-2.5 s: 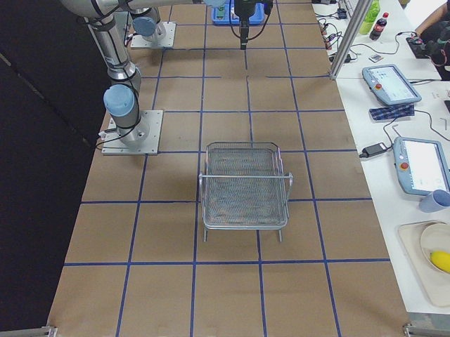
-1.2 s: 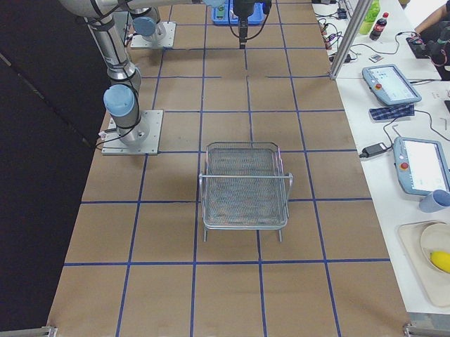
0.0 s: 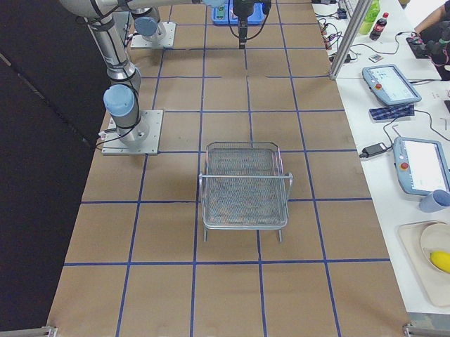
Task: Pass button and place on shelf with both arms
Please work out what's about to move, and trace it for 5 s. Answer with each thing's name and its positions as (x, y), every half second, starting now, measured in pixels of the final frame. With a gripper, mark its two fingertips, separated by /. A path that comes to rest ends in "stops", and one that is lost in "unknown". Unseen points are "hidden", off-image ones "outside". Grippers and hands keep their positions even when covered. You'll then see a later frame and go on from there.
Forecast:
robot's left gripper: outside outside outside outside outside outside (244, 1)/(257, 3) (242, 3)/(255, 5) (242, 4)/(253, 6) (244, 6)/(250, 6) (245, 1)/(250, 1)

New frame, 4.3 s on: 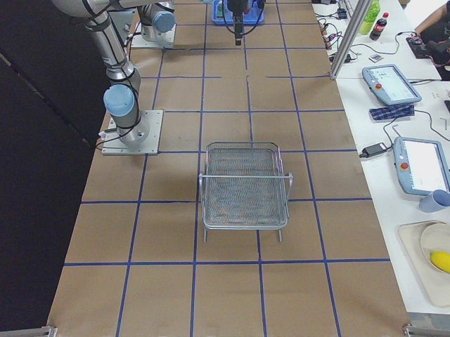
robot's left gripper: (243, 5)/(252, 7) (244, 4)/(250, 5) outside outside (250, 7)/(257, 6) (241, 25)/(248, 26) (238, 39)/(246, 40) (236, 46)/(244, 46) (236, 47)/(244, 47) (236, 45)/(244, 45) (236, 43)/(244, 43)
robot's right gripper: (237, 31)/(238, 45) (236, 31)/(236, 45) (237, 31)/(238, 45) (241, 38)/(243, 52) (244, 61)/(249, 80) (240, 66)/(243, 89) (241, 62)/(243, 85) (242, 47)/(240, 70) (246, 33)/(242, 55) stops

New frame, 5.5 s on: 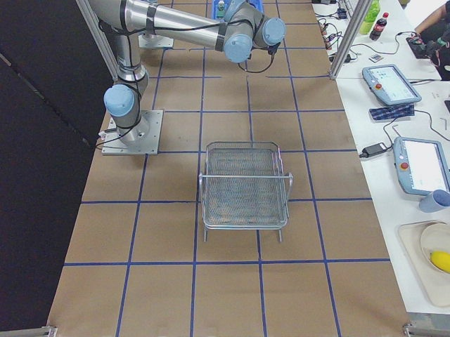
red push button: hidden hidden hidden hidden hidden (251, 121) (250, 135) (249, 149) (248, 163) stops
robot's left gripper: (236, 42)/(244, 43) (236, 41)/(244, 41) (236, 40)/(245, 40) (239, 33)/(254, 32) (252, 16)/(265, 15) outside outside outside outside stops
robot's right gripper: (244, 33)/(241, 51) (244, 38)/(242, 47) (244, 38)/(243, 47) (245, 40)/(244, 49) (247, 79)/(247, 87) (255, 124)/(256, 132) (253, 148)/(253, 156) (248, 157)/(249, 165) (250, 157)/(251, 168) (253, 150)/(255, 169) (253, 117)/(256, 134)

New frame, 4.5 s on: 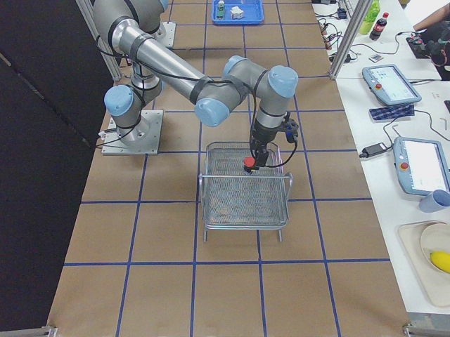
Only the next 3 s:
robot's right gripper: (254, 149)/(255, 168) (253, 113)/(256, 130) (254, 61)/(258, 77) (247, 32)/(250, 46) (246, 32)/(249, 45) (249, 37)/(251, 51) (249, 38)/(250, 52)

